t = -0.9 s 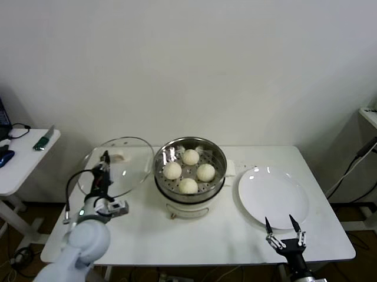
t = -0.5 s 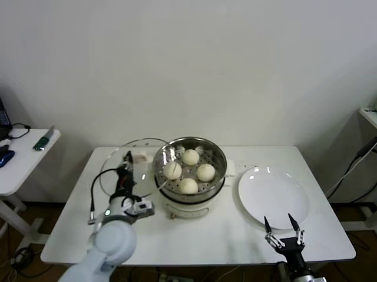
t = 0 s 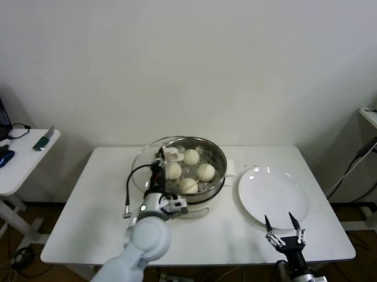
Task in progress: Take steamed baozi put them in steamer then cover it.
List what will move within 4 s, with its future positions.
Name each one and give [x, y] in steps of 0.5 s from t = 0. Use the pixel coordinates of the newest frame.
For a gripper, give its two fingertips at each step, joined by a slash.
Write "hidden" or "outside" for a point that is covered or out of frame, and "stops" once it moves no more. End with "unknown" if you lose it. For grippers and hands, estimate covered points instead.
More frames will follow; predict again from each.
glass lid with white handle: [168, 166] [193, 162] [191, 163] [190, 164] stops
robot's left gripper: [159, 148]/[160, 149] [183, 143]/[184, 144] [187, 144]/[187, 146] [184, 146]/[184, 147] [182, 147]/[182, 148] [183, 148]/[183, 151] [184, 142]/[187, 155] [166, 140]/[178, 156] [121, 164]/[145, 174]
robot's right gripper: [289, 213]/[265, 215] [292, 213]/[267, 215] [293, 213]/[269, 215] [293, 213]/[269, 215] [294, 215]/[269, 217] [294, 214]/[269, 216] [294, 214]/[269, 215] [294, 213]/[270, 213] [299, 212]/[275, 210]

